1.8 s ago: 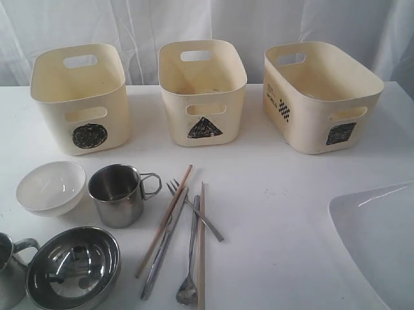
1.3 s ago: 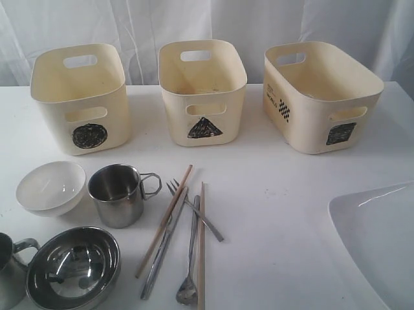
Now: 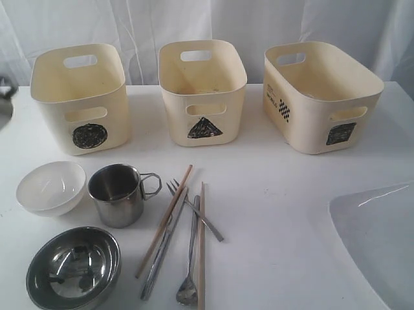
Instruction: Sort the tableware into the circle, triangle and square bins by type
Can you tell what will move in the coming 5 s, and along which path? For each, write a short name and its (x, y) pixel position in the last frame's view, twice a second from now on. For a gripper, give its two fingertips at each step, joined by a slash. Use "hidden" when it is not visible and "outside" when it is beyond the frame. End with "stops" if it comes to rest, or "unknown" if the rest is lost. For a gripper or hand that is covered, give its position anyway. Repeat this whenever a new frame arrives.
steel mug: (0, 105) hidden (69, 68) (86, 86) (92, 95) stops
white bowl: (51, 189) (51, 189) (51, 189) (51, 189) (51, 189) (51, 189) (51, 189) (51, 189) (46, 189) (28, 114) (6, 20)
left gripper: outside outside (69, 65)/(63, 75) (61, 28)/(49, 39) outside outside outside (35, 180)/(14, 190) (32, 191)/(16, 197) outside outside

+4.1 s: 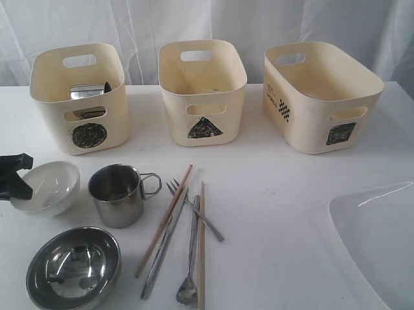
steel mug: (91, 98) (91, 98) (91, 98) (91, 98) (94, 93) (96, 90) stops
white bowl: (45, 189) (23, 95) (1, 1) (55, 34) (77, 88) (78, 115) stops
steel mug: (120, 195) (120, 195) (120, 195) (120, 195) (120, 195) (120, 195) (120, 195) (120, 195) (130, 186) (137, 180) (137, 181)
left gripper: (32, 194)/(17, 199) outside outside (69, 44)/(63, 34) (70, 35)/(61, 38) (66, 83)/(55, 94) (57, 174)/(49, 182) (74, 171)/(56, 180) (104, 173)/(92, 181) (121, 174)/(115, 182) (126, 173)/(119, 184)

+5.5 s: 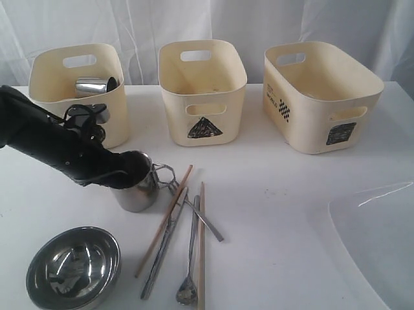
white bowl: (78, 115) (78, 115) (78, 115) (78, 115) (80, 112) (85, 106) stops
steel mug: (136, 181) (125, 156) (106, 109) (88, 62) (82, 63) (88, 104) (89, 115) stops
steel bowl: (74, 269) (74, 269) (74, 269) (74, 269) (74, 269) (74, 269) (74, 269) (74, 269) (69, 256) (71, 188) (8, 15)
left gripper: (131, 173)/(123, 186) (120, 149)/(110, 163) (103, 104)/(94, 117) (85, 59)/(78, 72) (71, 59)/(64, 70) (60, 99)/(52, 107) (55, 205)/(46, 214) (61, 252)/(41, 254) (63, 247)/(46, 253) (63, 176)/(51, 185) outside

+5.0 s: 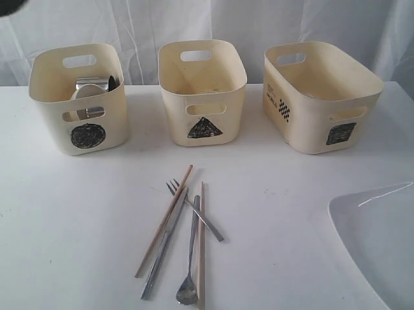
steel bowl: (3, 1) (66, 19) (82, 68) (77, 73) (73, 78) (70, 81) stops
left gripper: outside (58, 26)/(50, 35) (82, 66)/(72, 70) outside outside outside outside outside outside outside outside

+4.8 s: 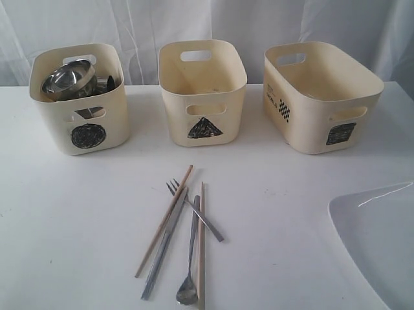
right gripper: outside outside outside outside outside outside (388, 163)/(389, 150) (201, 172)/(199, 160) (175, 167)/(170, 149) (174, 184)/(183, 180) (160, 197)/(181, 196)

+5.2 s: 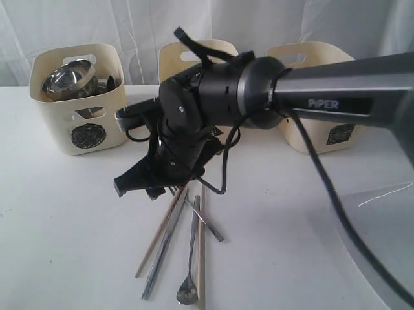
wooden chopstick: (164, 221) (164, 221) (163, 221) (161, 221) (180, 218) (171, 194) (178, 102) (261, 52) (242, 50) (237, 32) (197, 70)
wooden chopstick: (202, 247) (202, 247) (202, 247) (203, 247) (221, 245) stops
steel spoon: (191, 256) (191, 256) (191, 256) (192, 256) (215, 253) stops
right gripper: (154, 196)/(176, 190) (167, 194)/(191, 190) (170, 191)/(180, 190) (164, 189)/(173, 188) (166, 186)/(173, 185) (153, 156)/(161, 155) (160, 49)/(168, 49) (248, 1)/(255, 2) (231, 15)/(237, 15) outside (201, 15)/(201, 2)

